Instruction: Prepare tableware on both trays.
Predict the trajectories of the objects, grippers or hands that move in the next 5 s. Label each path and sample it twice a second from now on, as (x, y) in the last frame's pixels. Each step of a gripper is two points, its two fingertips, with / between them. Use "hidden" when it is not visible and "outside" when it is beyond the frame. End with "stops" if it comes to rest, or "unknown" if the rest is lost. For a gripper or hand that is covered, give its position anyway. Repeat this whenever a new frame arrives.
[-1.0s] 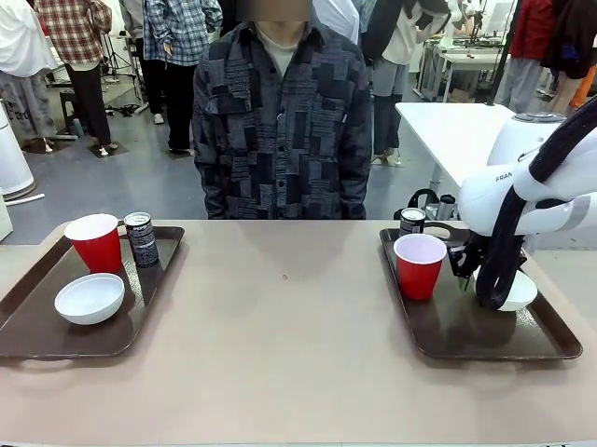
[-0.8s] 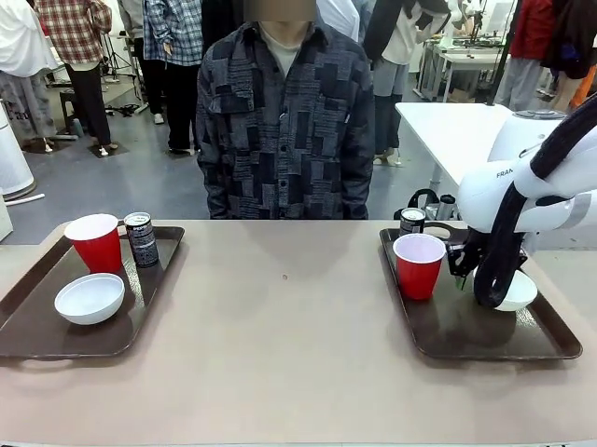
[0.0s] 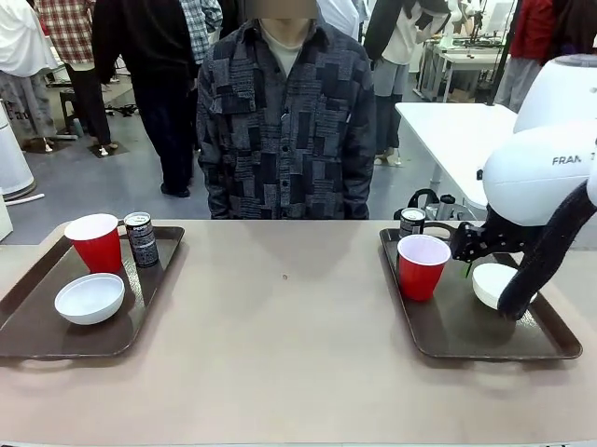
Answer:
robot's right gripper: (520, 276)/(465, 273) (490, 276)/(429, 272) (491, 276)/(431, 271) (492, 276)/(431, 271) (492, 276)/(431, 271) (492, 276)/(431, 271) (560, 246)/(505, 217) (592, 216)/(557, 168) outside/(573, 167) (589, 229)/(582, 175) (570, 231)/(568, 180)

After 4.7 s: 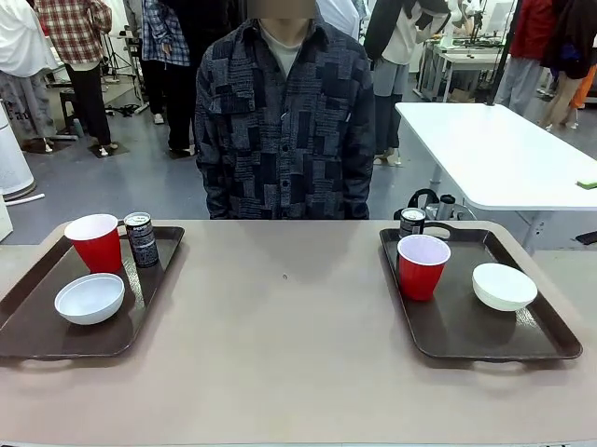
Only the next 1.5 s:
robot's right gripper: (581, 239)/(580, 187) (570, 232)/(568, 182) stops

